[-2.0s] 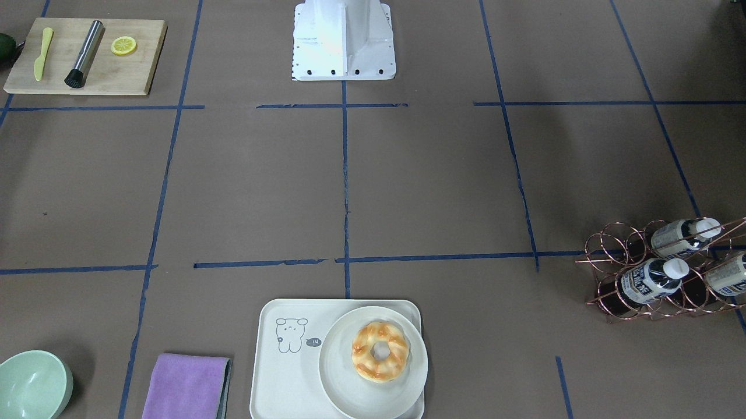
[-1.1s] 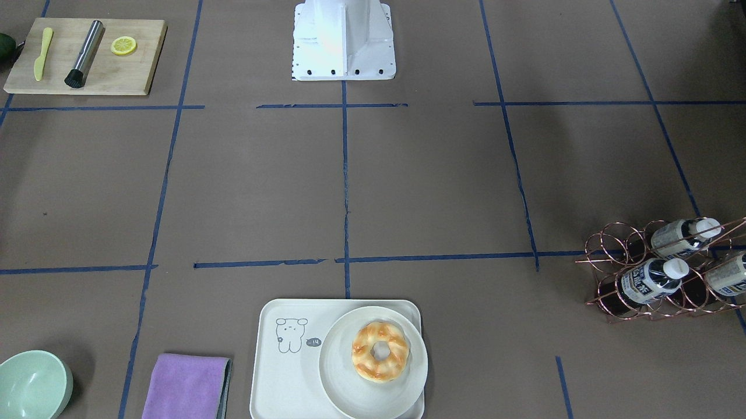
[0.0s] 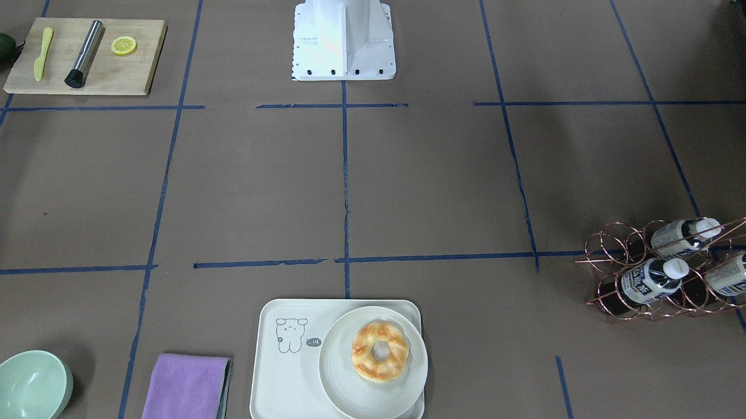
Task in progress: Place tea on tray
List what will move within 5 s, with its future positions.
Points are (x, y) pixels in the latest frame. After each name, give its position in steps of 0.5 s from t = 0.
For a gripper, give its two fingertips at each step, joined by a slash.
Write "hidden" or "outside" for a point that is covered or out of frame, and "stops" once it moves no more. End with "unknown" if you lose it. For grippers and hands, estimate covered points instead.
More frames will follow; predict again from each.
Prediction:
robot's left gripper: outside outside outside outside/(740, 144) outside/(706, 172) outside/(696, 198) outside/(698, 220) (722, 226)/(674, 225) (712, 227)/(670, 227) stops

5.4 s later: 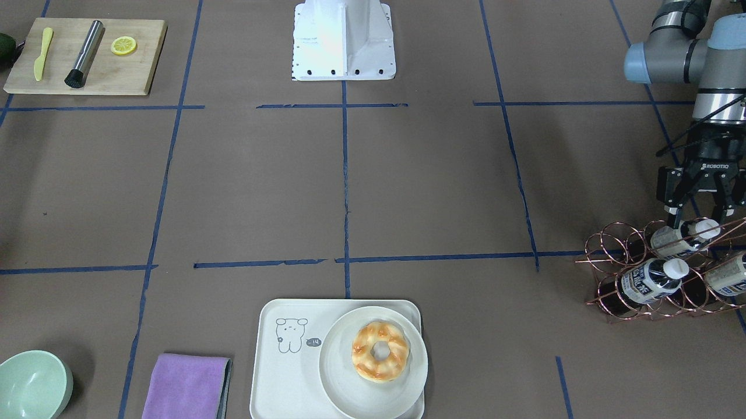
tea bottle with white cap: (673, 240) (673, 240) (673, 240) (674, 239) (675, 238) (685, 233) (695, 227) (686, 201) (672, 168) (611, 152) (505, 151)
robot's left gripper: (714, 229)/(673, 228) (722, 230)/(681, 229) (732, 232)/(694, 232) (730, 235)/(694, 235) (723, 238)/(699, 238) (726, 234)/(707, 233) outside/(745, 216) outside outside (637, 128)/(616, 127) (492, 123)/(472, 123)

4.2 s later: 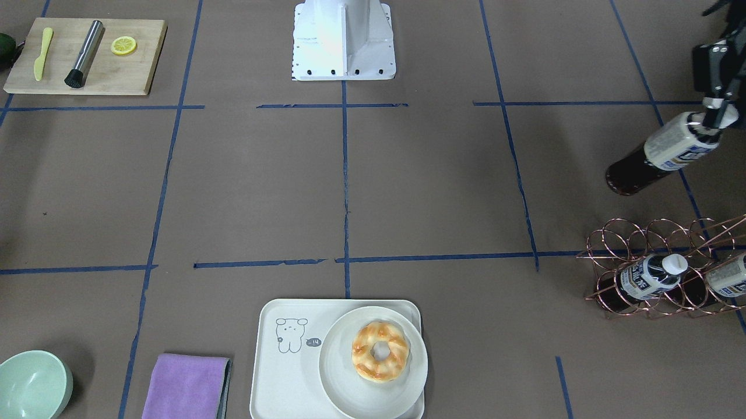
tea bottle with white cap: (666, 152) (560, 151) (453, 150) (385, 168) (359, 177) (353, 176) (348, 176) stops
robot's left gripper: (722, 129)/(700, 128) (564, 122)/(543, 122) (441, 134)/(422, 134) (384, 156)/(365, 156) (364, 163)/(346, 163) (362, 165)/(343, 165) (366, 159)/(329, 158) (378, 141)/(326, 135) (446, 139)/(393, 134) (543, 141)/(489, 138) (669, 139)/(612, 136)
robot's right gripper: outside outside outside outside outside outside outside outside (104, 158)/(51, 166) (215, 139)/(159, 143) (292, 134)/(238, 137)

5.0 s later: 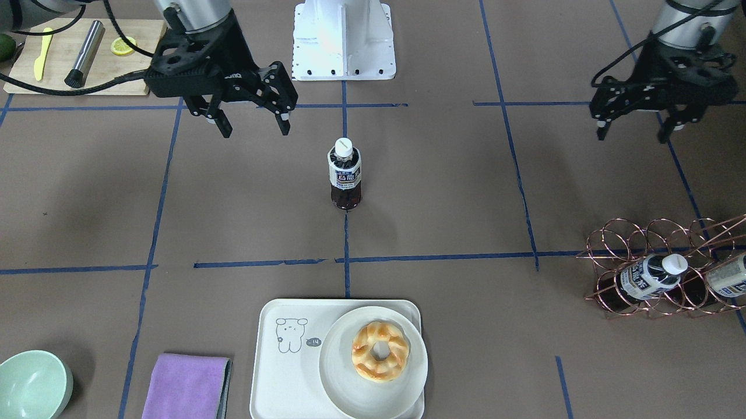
tea bottle with white cap: (345, 176) (345, 176) (345, 176) (345, 176) (345, 176) (339, 183) (325, 197) (312, 212) (298, 244) (285, 308) (270, 342)
robot's left gripper: (657, 140)/(600, 136) outside/(696, 136) outside/(725, 136) outside/(727, 136) outside/(729, 136) outside/(730, 137) outside/(730, 137) outside/(739, 133) outside outside outside
robot's right gripper: (285, 133)/(231, 136) (338, 147)/(286, 149) (366, 148)/(315, 149) (366, 148)/(324, 148) (361, 151)/(328, 151) (357, 154)/(331, 154) (352, 153)/(334, 153) (337, 164)/(317, 164) (297, 219)/(275, 218) (283, 294)/(259, 293) (263, 333)/(240, 332)

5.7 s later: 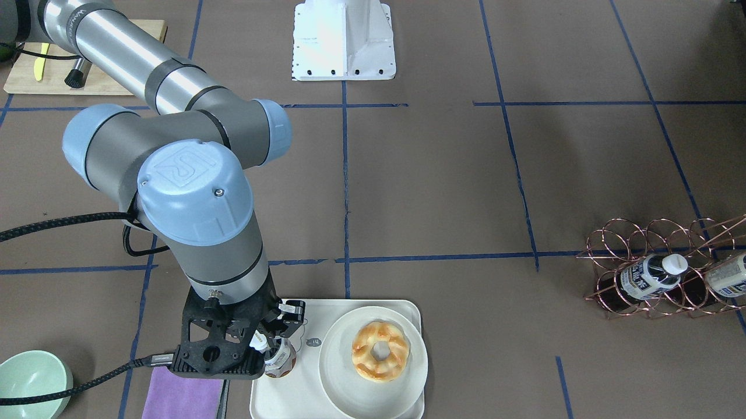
robot's right gripper: (270, 346)/(248, 345) (275, 342)/(253, 342) (277, 340)/(254, 340) (294, 336)/(234, 337) (269, 284)/(203, 288) (165, 196)/(104, 205) (57, 151)/outside outside outside outside outside

